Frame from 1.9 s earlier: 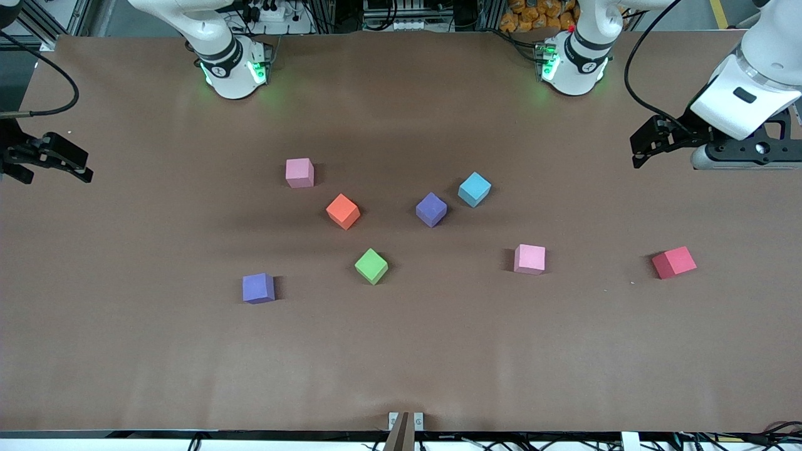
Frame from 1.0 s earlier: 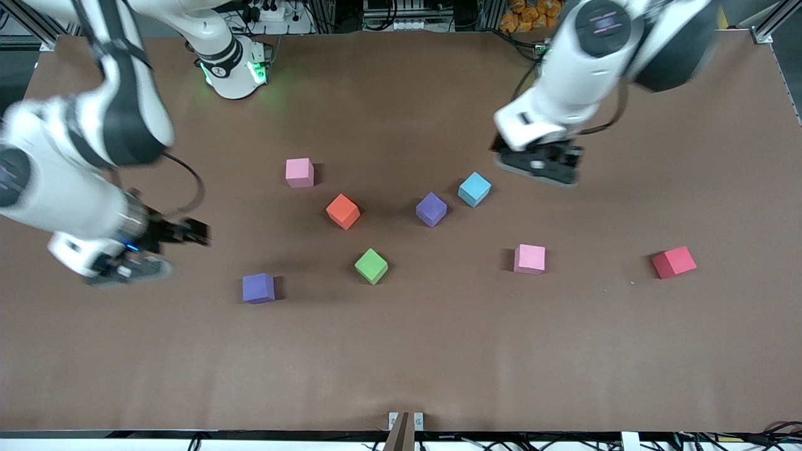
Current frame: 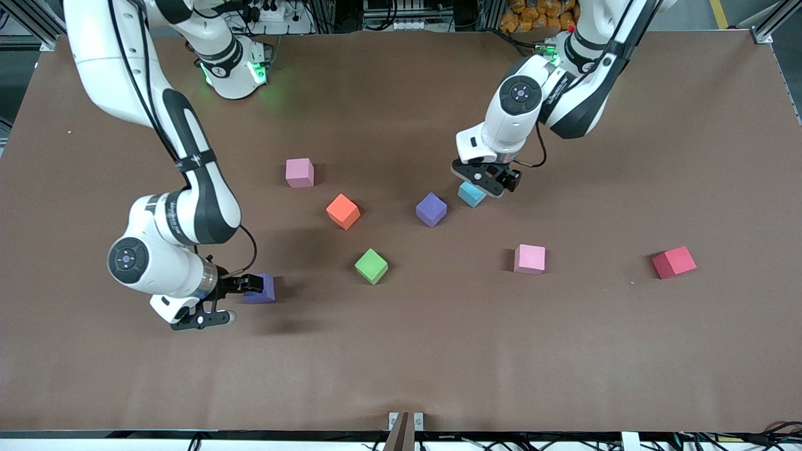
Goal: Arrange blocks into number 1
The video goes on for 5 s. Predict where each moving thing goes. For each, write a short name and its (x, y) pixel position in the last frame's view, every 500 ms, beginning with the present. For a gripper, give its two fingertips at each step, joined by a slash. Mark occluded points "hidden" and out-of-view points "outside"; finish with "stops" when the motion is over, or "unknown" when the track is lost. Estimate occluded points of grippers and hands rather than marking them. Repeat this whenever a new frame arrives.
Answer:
purple block: (258, 288) (258, 288) (258, 288) (256, 287) (248, 284) (248, 261) (267, 210) (289, 177) (302, 168) (331, 172) (360, 176)
cyan block: (474, 189) (474, 189) (474, 189) (465, 179) (437, 150) (418, 130) (410, 137) (406, 143) hidden (406, 143) (406, 143)
robot's left gripper: (469, 172)/(499, 189) (459, 177)/(487, 194) (458, 178)/(484, 195) (455, 179)/(472, 189) (423, 150)/(442, 155) (407, 127)/(425, 127) (400, 135)/(417, 135) (395, 142)/(414, 142) (394, 151)/(425, 149) (419, 187)/(452, 194) (413, 192)/(443, 206)
robot's right gripper: (224, 295)/(259, 289) (231, 298)/(264, 293) (238, 296)/(271, 291) (245, 291)/(273, 286) (241, 294)/(262, 292) (239, 259)/(260, 259) (258, 209)/(279, 210) (281, 175)/(301, 175) (292, 164)/(312, 164) (318, 168)/(337, 166) (355, 173)/(374, 173)

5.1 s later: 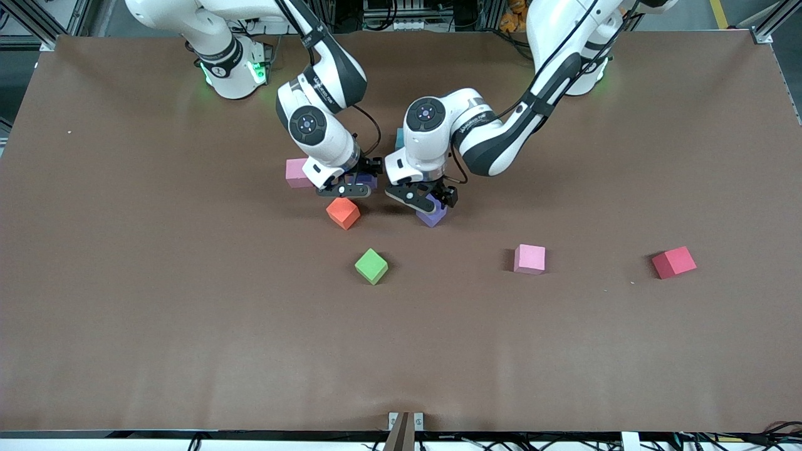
purple block: (363, 177) (351, 169) (371, 147) (382, 119) (391, 109) (403, 116) (407, 120) hidden (405, 125) (405, 125) hidden
purple block: (431, 209) (431, 209) (431, 209) (432, 214) (453, 232) (470, 231) (473, 230) (472, 230) (452, 213) (422, 179) (412, 170)
robot's left gripper: (412, 192)/(442, 206) (411, 195)/(440, 210) (415, 202)/(443, 217) (425, 212)/(442, 220) (443, 226)/(462, 233) (458, 227)/(479, 233) (464, 226)/(485, 231) (465, 226)/(486, 231) (440, 208)/(461, 212) (407, 178)/(427, 177) (401, 167)/(420, 165)
robot's right gripper: (355, 174)/(374, 173) (342, 167)/(361, 166) (364, 149)/(382, 147) (372, 118)/(391, 117) (381, 106)/(400, 105) (396, 112)/(414, 111) (399, 120)/(417, 119) (394, 131)/(417, 130) (376, 135)/(407, 134) (327, 164)/(360, 168) (292, 195)/(322, 206)

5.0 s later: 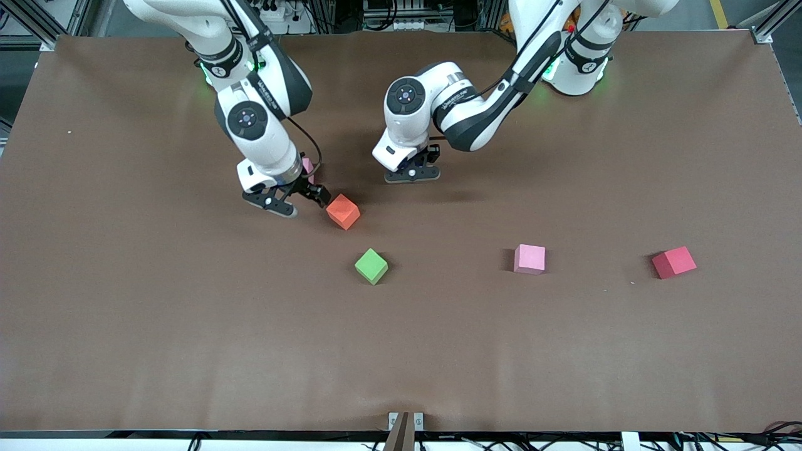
orange block: (343, 212) (343, 212) (343, 212) (343, 212) (343, 212) (334, 213) (356, 189) (378, 189) (393, 191) (400, 189) (404, 187)
robot's left gripper: (401, 167)/(420, 165) (400, 166)/(418, 165) (397, 166)/(415, 164) (396, 165)/(414, 164) (394, 167)/(415, 165) (383, 175)/(417, 173) (420, 210)/(457, 209) (487, 251)/(525, 248) (528, 267)/(566, 264) (521, 264)/(558, 262) (520, 261)/(555, 263)
robot's right gripper: (292, 193)/(322, 204) (309, 212)/(336, 228) (318, 214)/(344, 231) (323, 207)/(347, 222) (331, 208)/(352, 220) (325, 211)/(343, 219) (338, 191)/(358, 192) (368, 186)/(388, 184) (384, 199)/(405, 196) (388, 191)/(410, 189) (398, 192)/(419, 190)

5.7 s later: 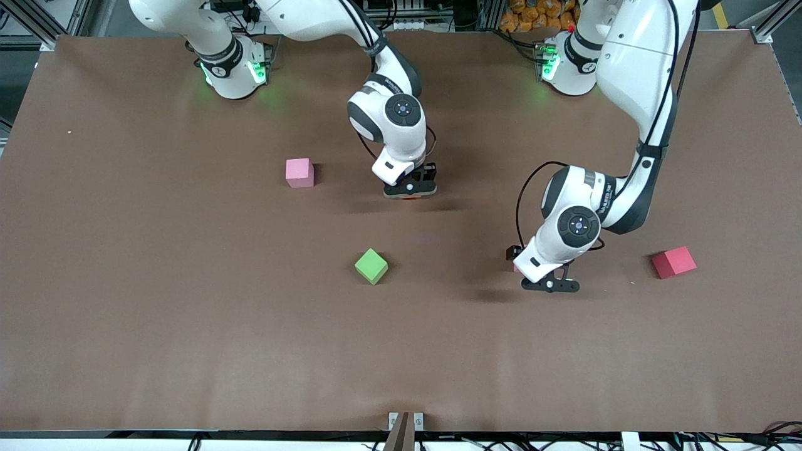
pink block: (530, 259) hidden hidden hidden hidden hidden (407, 208) stops
robot's left gripper: (516, 261)/(551, 262) (517, 260)/(542, 262) (509, 260)/(532, 262) (455, 241)/(478, 242) (409, 218)/(432, 217) (401, 216)/(423, 216) (395, 211)/(417, 211) (394, 209)/(416, 209) stops
robot's right gripper: (399, 188)/(420, 186) (394, 188)/(417, 186) (387, 188)/(420, 186) (319, 211)/(354, 215) (259, 234)/(298, 228) (183, 213)/(228, 208) (94, 161)/(144, 161) (37, 143)/(91, 143) (33, 151)/(87, 152) (22, 151)/(78, 151) (28, 146)/(82, 146)

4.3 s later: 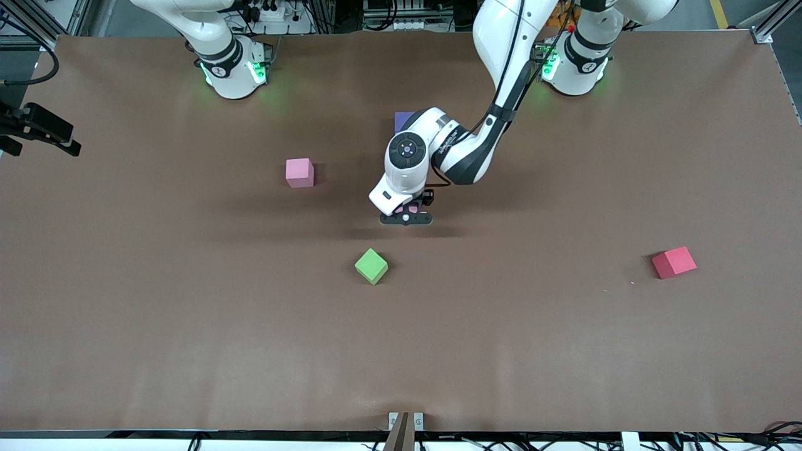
robot's left gripper: (393, 206)/(414, 206) (392, 206)/(414, 205) (388, 205)/(417, 203) (387, 213)/(421, 210) (435, 219)/(476, 216) (524, 205)/(571, 206) (599, 181)/(650, 183) (648, 173)/(700, 176) (636, 167)/(689, 171) (636, 162)/(690, 166) (640, 154)/(695, 158)

